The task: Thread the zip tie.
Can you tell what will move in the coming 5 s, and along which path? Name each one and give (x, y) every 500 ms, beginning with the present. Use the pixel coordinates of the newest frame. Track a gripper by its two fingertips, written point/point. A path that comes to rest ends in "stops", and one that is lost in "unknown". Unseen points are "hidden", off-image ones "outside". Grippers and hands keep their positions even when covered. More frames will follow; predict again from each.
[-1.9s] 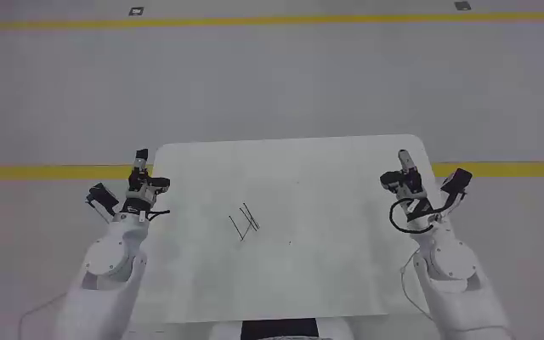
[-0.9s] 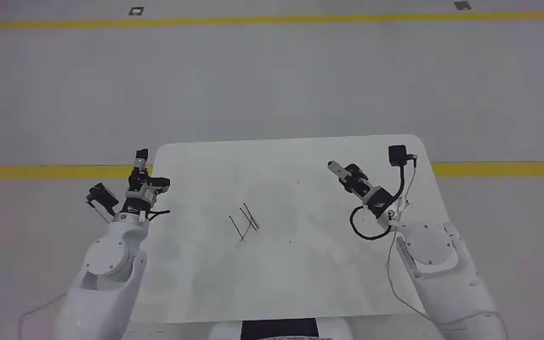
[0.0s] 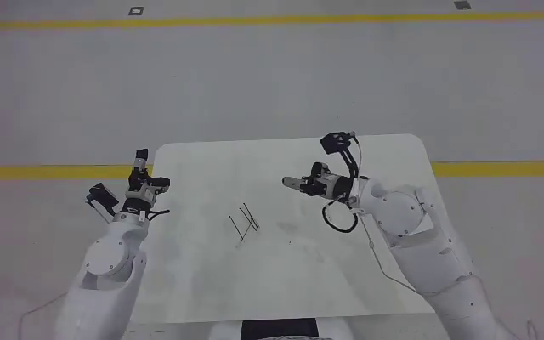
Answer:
robot's right gripper: (282, 182)/(314, 172) (262, 199)/(296, 183) (246, 208)/(283, 186) (235, 215)/(273, 191) (230, 226)/(265, 194) (220, 231)/(253, 198) (221, 241)/(252, 205) (217, 242)/(248, 207) (217, 248)/(247, 213) (219, 248)/(248, 213) (229, 236)/(241, 222)

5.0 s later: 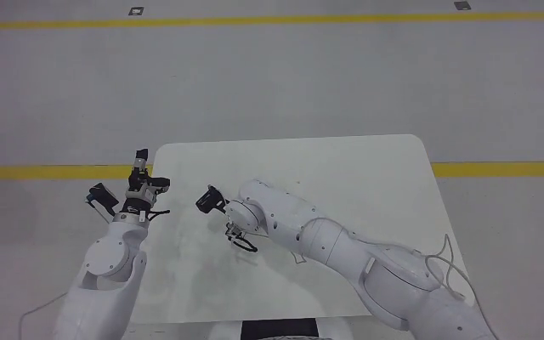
black zip tie: (235, 228) (235, 228) (235, 228) hidden hidden hidden hidden (222, 215) (215, 211) (208, 206) (206, 201)
robot's left gripper: (162, 181)/(142, 151) (162, 181)/(142, 151) (162, 181)/(142, 151) (162, 181)/(142, 151) (162, 181)/(142, 151) (162, 181)/(142, 151) (162, 181)/(142, 151) (162, 181)/(142, 151) (162, 181)/(142, 151) (168, 183)/(148, 153) (195, 200)/(167, 162)
robot's right gripper: (229, 236)/(241, 222) (232, 236)/(243, 224) (230, 233)/(240, 223) (229, 233)/(240, 222) (231, 230)/(238, 224) (225, 219)/(226, 219) (224, 217)/(225, 217) (225, 221)/(225, 221) (203, 205)/(204, 204) (205, 198)/(206, 197) (202, 194)/(203, 194)

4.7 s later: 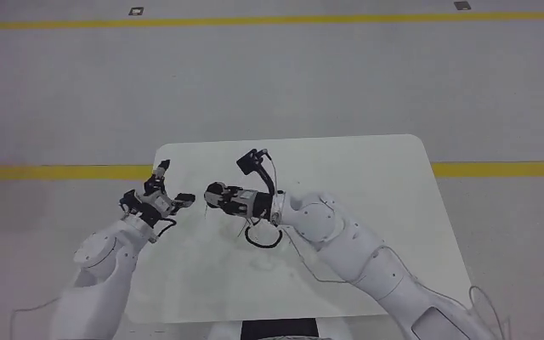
black zip tie: (207, 204) (206, 199) (206, 196) (210, 190) (217, 184) (216, 187) (215, 189) (214, 190) stops
robot's left gripper: (191, 198)/(165, 161) (202, 203)/(171, 165) (210, 214)/(177, 172) (208, 206)/(172, 168) (200, 199)/(172, 174) (205, 208)/(170, 174) (210, 217)/(175, 176) (213, 216)/(178, 173) (218, 215)/(184, 173) (217, 202)/(202, 183) (214, 199)/(204, 186)
robot's right gripper: (204, 196)/(204, 196) (204, 192)/(205, 191) (205, 184)/(205, 184) (212, 179)/(212, 179) (219, 172)/(220, 172) (217, 177)/(217, 177) (216, 177)/(216, 177) stops

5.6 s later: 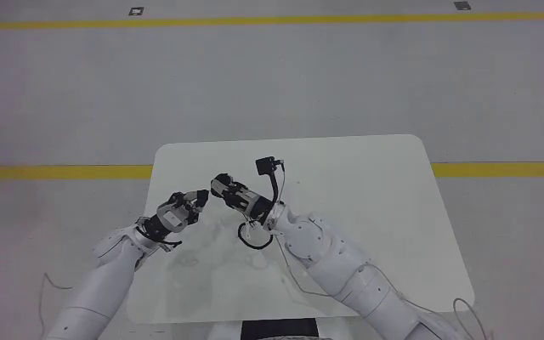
black zip tie: (210, 191) (211, 191) (212, 195) (209, 201) (218, 207) stops
robot's left gripper: (209, 192)/(208, 192) (206, 191)/(206, 191) (201, 200)/(201, 200) (196, 204)/(196, 204) (205, 208)/(204, 208) (205, 204)/(205, 204) stops
robot's right gripper: (211, 181)/(212, 181) (210, 181)/(218, 179) (227, 188)/(234, 196) (234, 185)/(234, 206) (236, 186)/(231, 216) (230, 193)/(229, 223) (230, 195)/(227, 217) (225, 196)/(224, 203) (228, 195)/(227, 201) (228, 198)/(228, 199) (229, 200)/(229, 200)

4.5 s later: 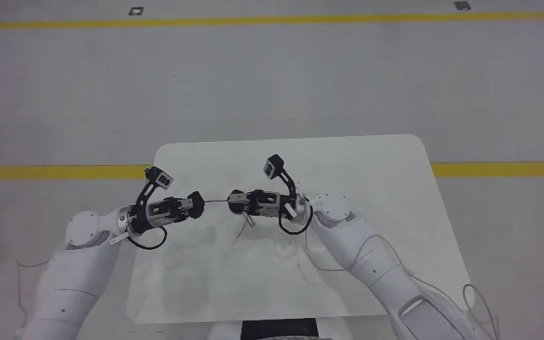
black zip tie: (217, 201) (217, 203) (211, 206) (205, 205) (206, 201) (202, 205) stops
robot's left gripper: (204, 202)/(203, 201) (206, 201)/(206, 200) (212, 212)/(195, 196) (215, 210)/(205, 201) (214, 209)/(205, 200) (217, 210)/(208, 202) (216, 208)/(209, 201) (215, 206)/(209, 200) stops
robot's right gripper: (228, 198)/(228, 199) (229, 200)/(229, 200) (222, 201)/(222, 201) (216, 199)/(216, 200) (218, 195)/(218, 196) (212, 198)/(212, 199) (214, 199)/(214, 199) (216, 203)/(216, 204) stops

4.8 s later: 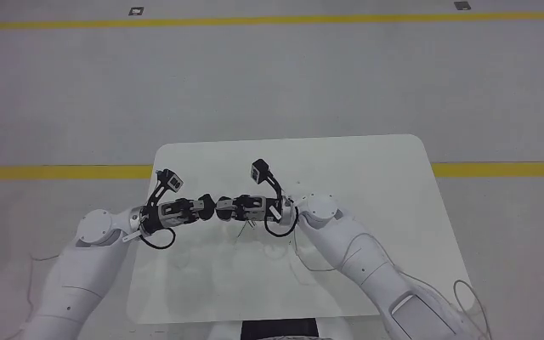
black zip tie: (205, 206) (204, 206) (203, 201) (197, 190) (205, 192) (205, 190) (178, 179) stops
robot's left gripper: (214, 204)/(214, 204) (212, 203)/(212, 203) (212, 204)/(212, 204) (204, 187)/(204, 187) (213, 189)/(213, 189) (213, 186)/(213, 186) (185, 176)/(185, 175) stops
robot's right gripper: (215, 206)/(215, 206) (223, 194)/(222, 208) (240, 183)/(232, 211) (240, 183)/(232, 211) (240, 183)/(232, 211) (240, 183)/(232, 211) (240, 183)/(232, 211) (223, 192)/(242, 211) (214, 220)/(253, 217) (214, 227)/(255, 216) (209, 235)/(251, 216)

